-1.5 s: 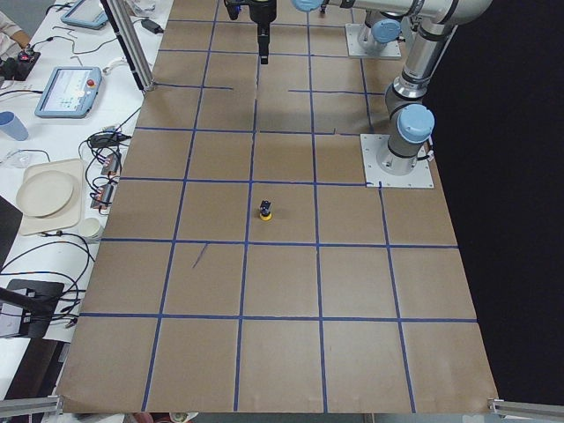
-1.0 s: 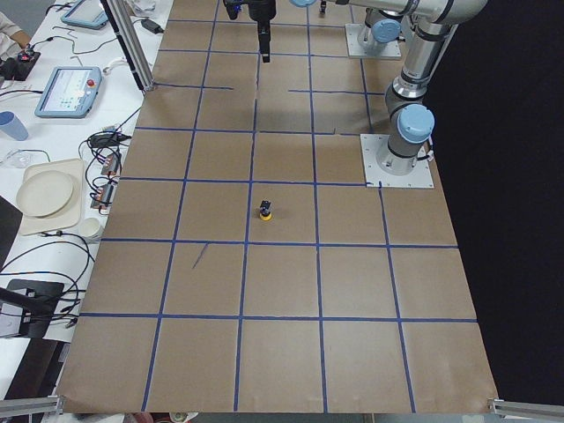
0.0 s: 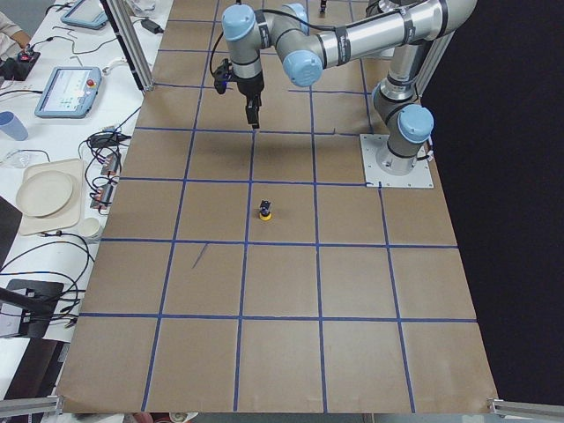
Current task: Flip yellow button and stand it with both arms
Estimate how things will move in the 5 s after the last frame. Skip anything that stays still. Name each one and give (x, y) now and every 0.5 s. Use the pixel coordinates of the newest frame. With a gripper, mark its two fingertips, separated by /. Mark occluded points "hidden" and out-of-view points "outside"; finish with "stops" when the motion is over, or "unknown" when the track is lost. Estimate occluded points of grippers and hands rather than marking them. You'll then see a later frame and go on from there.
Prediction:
robot's left gripper: (257, 128)/(259, 108) (254, 176)/(260, 154) (254, 211)/(264, 190) (259, 219)/(270, 198) (262, 217)/(271, 198) (263, 214)/(270, 201) (264, 210)/(268, 201) (267, 194)/(272, 185) (278, 142)/(280, 132) (277, 77)/(278, 66) (279, 22)/(279, 10)

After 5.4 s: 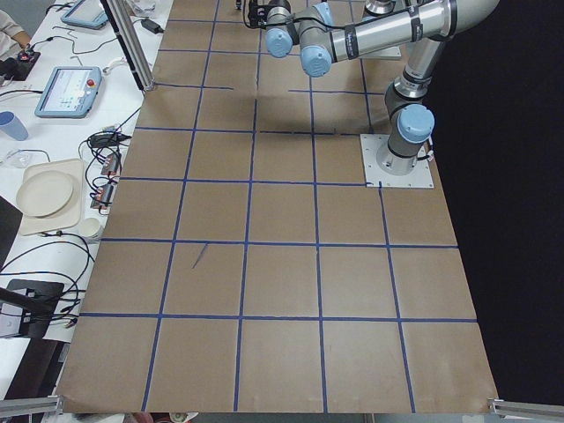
robot's left gripper: outside outside outside outside outside outside outside outside outside outside (274, 18)/outside

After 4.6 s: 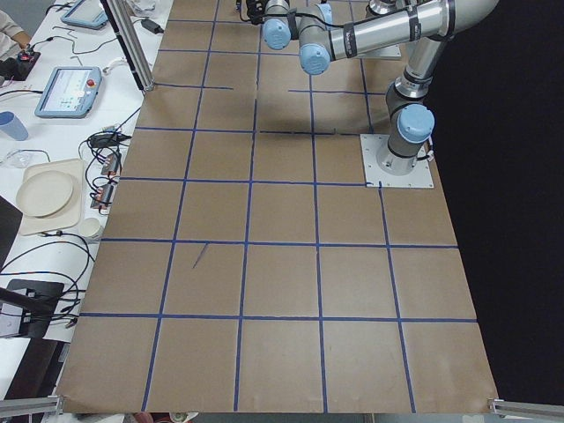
robot's left gripper: (280, 0)/outside (272, 25)/outside (265, 73)/(260, 48) (261, 90)/(260, 72) (263, 66)/(265, 49) (258, 69)/(259, 50) (258, 73)/(258, 55) stops
robot's right gripper: outside outside outside outside outside outside outside outside outside (272, 1)/(265, 0) (274, 4)/(266, 3)

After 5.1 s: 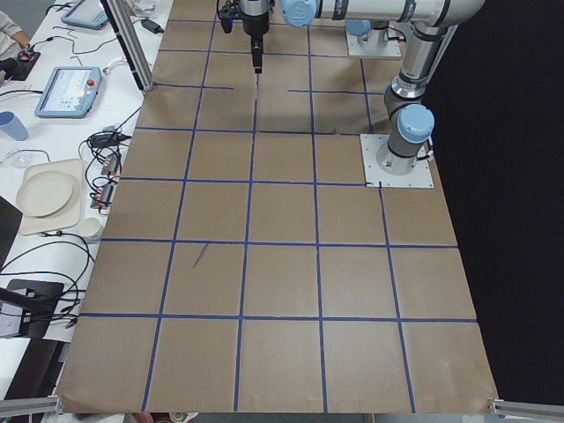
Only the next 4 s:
robot's right gripper: (274, 5)/(266, 4) (273, 5)/(266, 4) (277, 3)/(262, 1) outside outside outside outside outside outside

